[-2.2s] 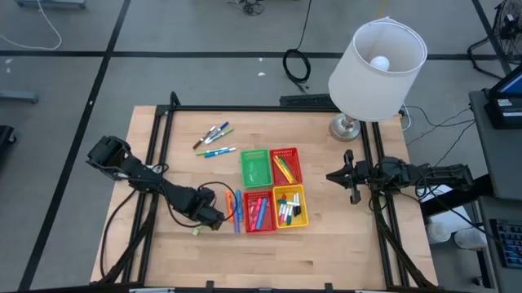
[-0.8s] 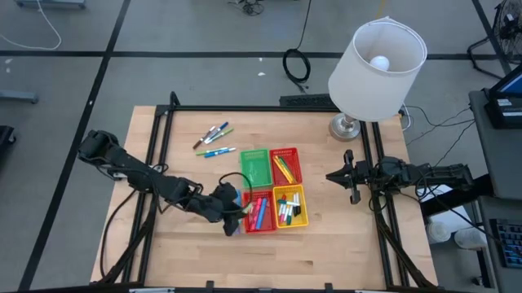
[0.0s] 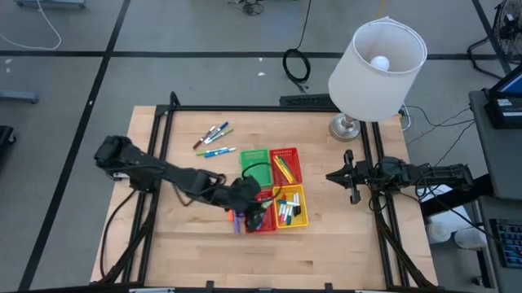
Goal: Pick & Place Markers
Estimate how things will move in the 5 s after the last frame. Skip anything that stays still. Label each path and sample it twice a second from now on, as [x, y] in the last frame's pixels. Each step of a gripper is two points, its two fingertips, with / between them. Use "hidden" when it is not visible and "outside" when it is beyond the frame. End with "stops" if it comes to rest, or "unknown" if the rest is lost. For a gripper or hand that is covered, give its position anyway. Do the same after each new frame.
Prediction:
pale green marker: [263, 208] [261, 214] [259, 214] [257, 215] [259, 214] [265, 214] [268, 214] stops
robot's left gripper: [264, 206]/[266, 210] [269, 207]/[272, 210] [257, 207]/[261, 210] [259, 207]/[262, 210] [260, 208]/[264, 211] [259, 208]/[266, 215] [236, 203]/[244, 210] [223, 200]/[229, 207] [240, 208]/[240, 208] [245, 210]/[245, 210] [246, 209]/[246, 209]

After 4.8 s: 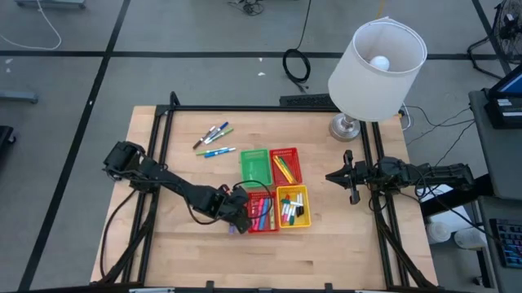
orange marker: [227, 208] [227, 208] [224, 208] [214, 209] [201, 208] [196, 208] [194, 206] [197, 209] [200, 210] stops
orange marker: [225, 206] [225, 206] [213, 205] [187, 207] [163, 207] stops
purple marker: [232, 218] [231, 218] [220, 218] [196, 219] [171, 219] [162, 220] stops
blue marker: hidden hidden [216, 206] [201, 206] [180, 207] [170, 207] [175, 208] [179, 208] [176, 208] stops
robot's left gripper: [246, 209]/[246, 209] [247, 206]/[247, 206] [242, 209]/[242, 209] [231, 209]/[231, 209] [199, 204]/[204, 206] [192, 205]/[204, 210] [191, 209]/[203, 214] [194, 210]/[206, 214] stops

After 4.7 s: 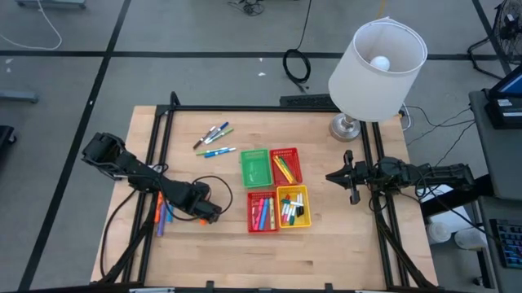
orange marker: [203, 210] [204, 210] [205, 210] [203, 210] [202, 210] [203, 211] [222, 208] [244, 212] [255, 215] [261, 213] [263, 212]
robot's left gripper: [198, 210]/[210, 214] [198, 210]/[209, 215] [198, 210]/[208, 214] [202, 210]/[205, 212] [202, 210]/[206, 211] [202, 210]/[206, 211] [222, 207]/[225, 210] [242, 213]/[244, 217] [256, 216]/[259, 220] [263, 213]/[266, 216] [264, 210]/[267, 213]

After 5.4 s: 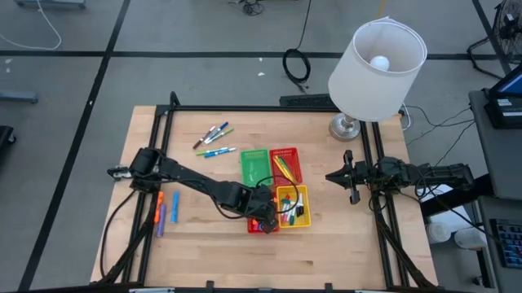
orange marker: [159, 207] [159, 207] [159, 207] [159, 207] [159, 208] [159, 210] [162, 215] [166, 222] [168, 225] [166, 226] hidden
purple marker: [162, 221] [162, 221] [162, 221] [162, 221] [162, 221] [162, 221] [167, 223] [175, 227] stops
blue marker: [175, 207] [173, 207] [175, 207] [174, 207] hidden hidden hidden [184, 206] stops
robot's left gripper: [264, 210]/[267, 214] [262, 212]/[267, 217] [241, 205]/[248, 212] [193, 197]/[200, 201] [156, 205]/[158, 205] [150, 208]/[151, 208] [159, 213]/[160, 213] [161, 210]/[162, 211] [160, 205]/[161, 205] [155, 222]/[164, 223] [160, 228]/[169, 229]

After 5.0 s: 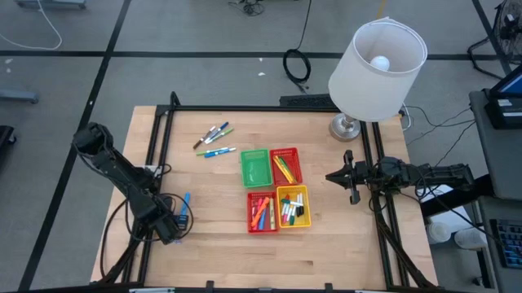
orange marker: hidden hidden hidden [167, 218] [168, 218] [171, 214] [185, 207] [208, 204] [231, 202] [246, 215] [266, 208]
robot's left gripper: [160, 228]/[169, 229] [166, 225]/[171, 226] [166, 225]/[171, 225] [167, 225]/[172, 225] [167, 225]/[172, 225] [163, 214]/[168, 215] [187, 206]/[190, 208] [213, 198]/[215, 202] [234, 201]/[236, 206] [249, 217]/[249, 222] [265, 212]/[266, 217]

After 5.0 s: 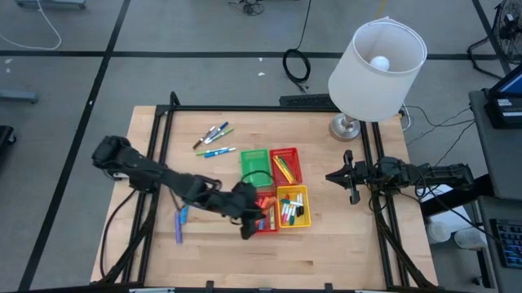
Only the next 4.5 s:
robot's left gripper: [265, 212]/[266, 217] [266, 210]/[269, 213] [263, 214]/[267, 217] [263, 216]/[266, 219] [263, 215]/[266, 219] [260, 214]/[267, 223] [223, 202]/[234, 210] [175, 218]/[188, 222] [171, 223]/[185, 224] [165, 232]/[178, 232]

